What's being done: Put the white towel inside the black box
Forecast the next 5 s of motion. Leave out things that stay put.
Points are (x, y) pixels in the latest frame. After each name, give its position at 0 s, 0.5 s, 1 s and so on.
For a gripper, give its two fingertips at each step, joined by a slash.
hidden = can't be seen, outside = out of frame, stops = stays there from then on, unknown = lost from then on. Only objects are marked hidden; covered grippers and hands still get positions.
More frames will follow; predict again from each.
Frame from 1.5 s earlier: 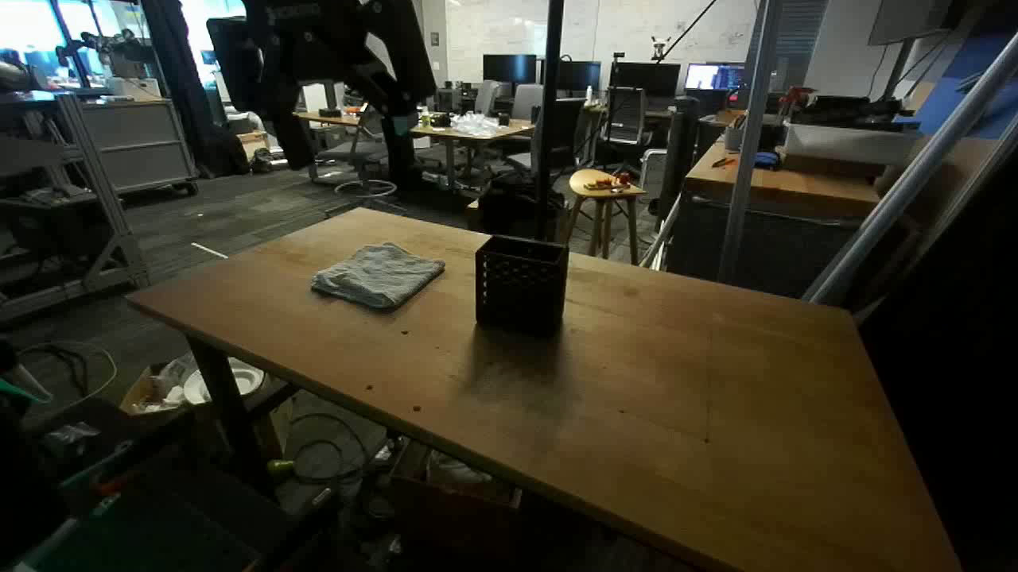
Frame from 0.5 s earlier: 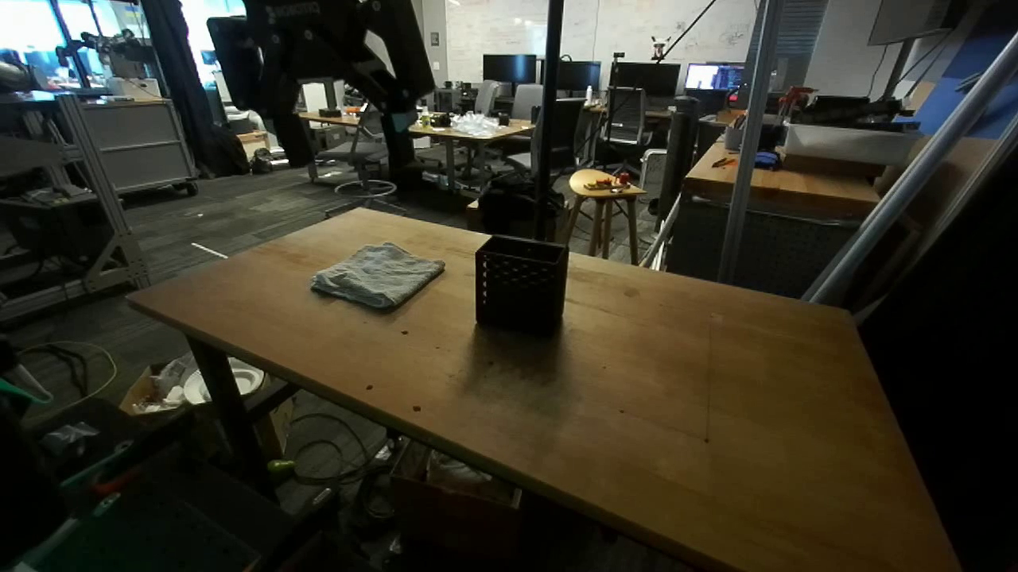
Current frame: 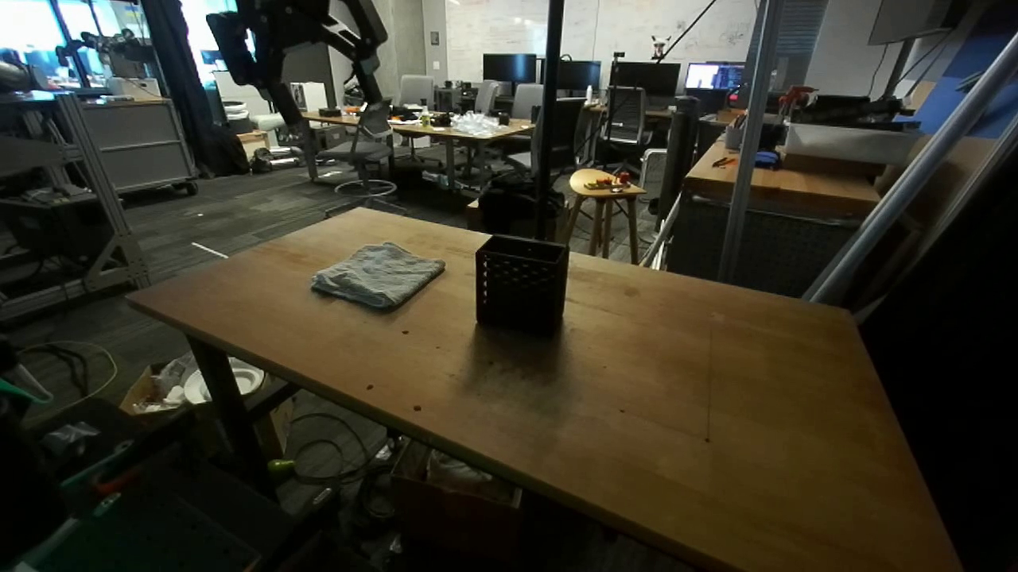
white towel: (377, 275) (377, 275) (377, 275) (377, 275) (377, 275) (377, 275) (377, 276) (375, 278) (371, 276) (374, 258) (432, 212)
gripper: (376, 102)/(302, 122) (382, 99)/(323, 118) (406, 124)/(356, 138) (399, 174)/(353, 183) (402, 204)/(358, 214) (397, 243)/(355, 252) (393, 269)/(352, 277) (382, 272)/(357, 277) (368, 269)/(361, 271) (371, 243)/(363, 244) (436, 188)/(427, 191)

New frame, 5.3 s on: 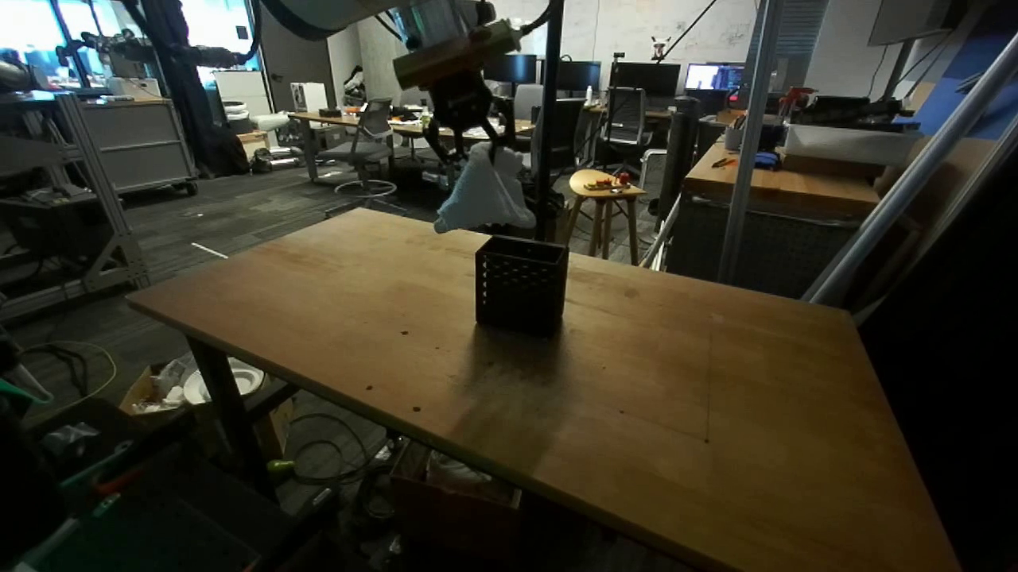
white towel: (485, 194) (527, 201) (527, 214) (529, 259) (525, 262) (520, 263) (517, 265) (515, 267) (510, 267) (531, 265) (533, 263)
gripper: (494, 174)/(485, 177) (542, 181)/(531, 185) (540, 196)/(530, 198) (539, 241)/(529, 242) (533, 251)/(523, 252) (516, 250)/(507, 250) (511, 261)/(502, 260) (508, 266)/(499, 264) (499, 276)/(490, 274) (534, 258)/(509, 256) (568, 185)/(522, 189)

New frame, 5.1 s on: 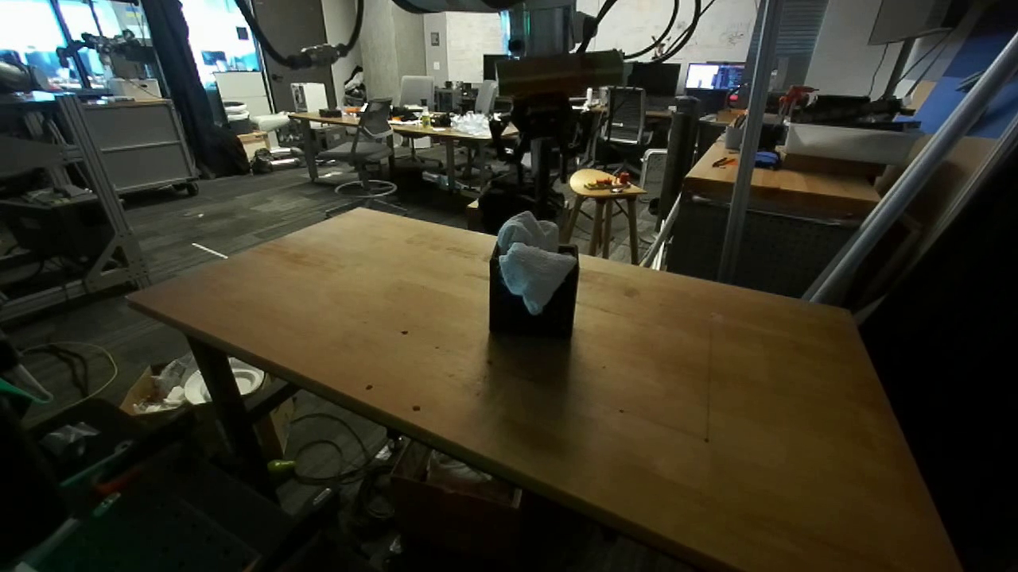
white towel: (533, 262) (533, 262) (533, 263) (532, 268) (514, 276) (500, 285) stops
black perforated box: (533, 288) (533, 288) (533, 288) (532, 288) (513, 286) (498, 289) stops
gripper: (564, 183)/(523, 187) (530, 195)/(524, 196) (542, 218)/(542, 218) (533, 254)/(533, 254) (507, 288)/(506, 288) (485, 309)/(485, 309) (494, 283)/(493, 283) (517, 192)/(517, 192) (505, 197)/(505, 197) (487, 231)/(487, 232) (487, 253)/(486, 253)

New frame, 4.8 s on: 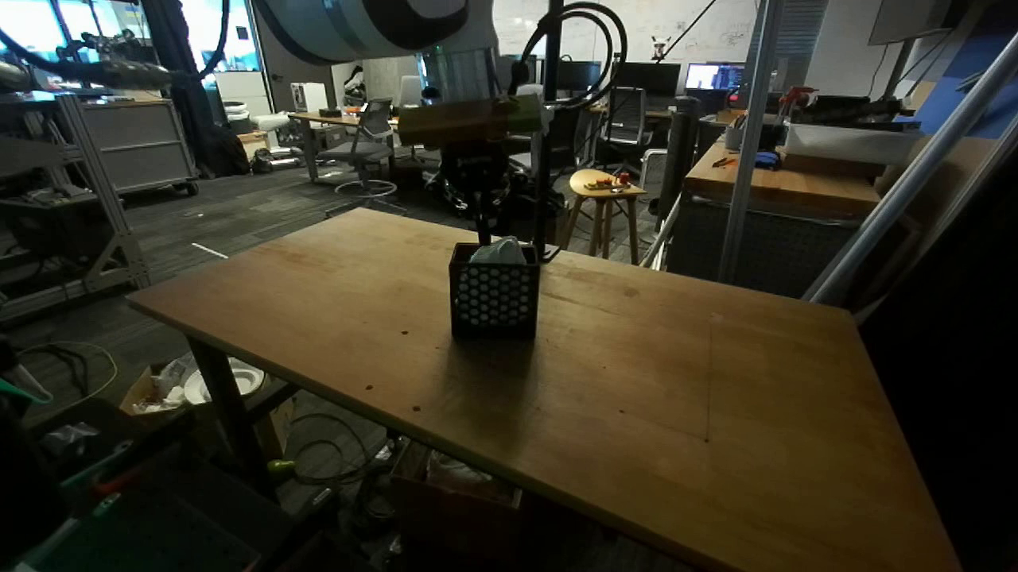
white towel: (496, 283) (496, 283) (496, 283) (496, 284) (495, 291) (477, 295) stops
gripper: (486, 243)/(486, 244) (491, 258)/(490, 258) (498, 248)/(498, 248) (495, 254)/(494, 254) (490, 279)/(489, 279) (467, 292)/(466, 292) (458, 296)/(457, 296) (471, 290)/(471, 290) (499, 240)/(499, 240) (518, 227)/(515, 227) (510, 233)/(509, 233)

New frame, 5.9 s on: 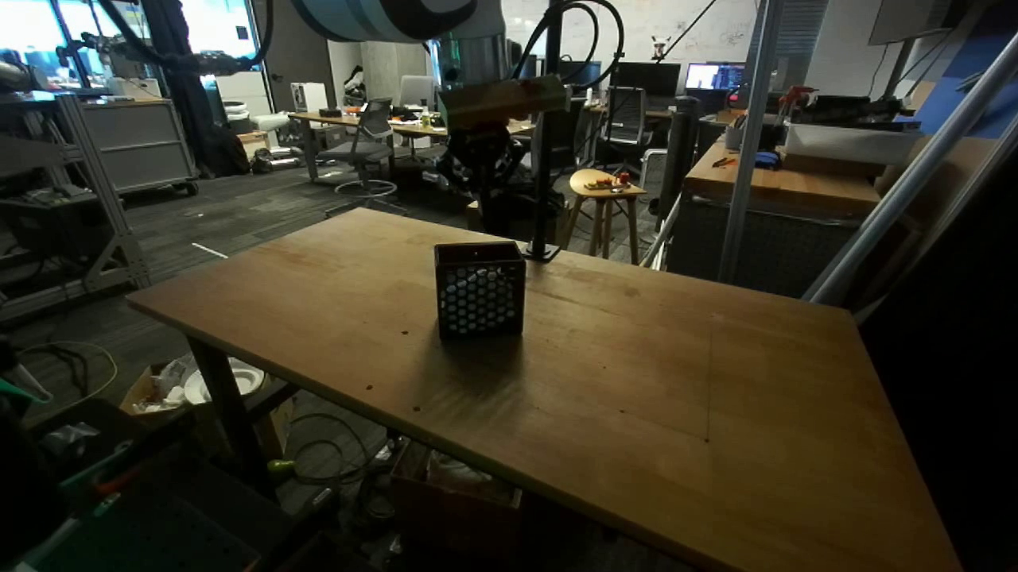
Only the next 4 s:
gripper: (486, 214)/(486, 214) (485, 218)/(484, 218) (484, 251)/(483, 252) (492, 291)/(492, 291) (496, 305)/(495, 305) (490, 297)/(489, 297) (483, 242)/(482, 242) (494, 194)/(478, 198) (493, 197)/(477, 201)

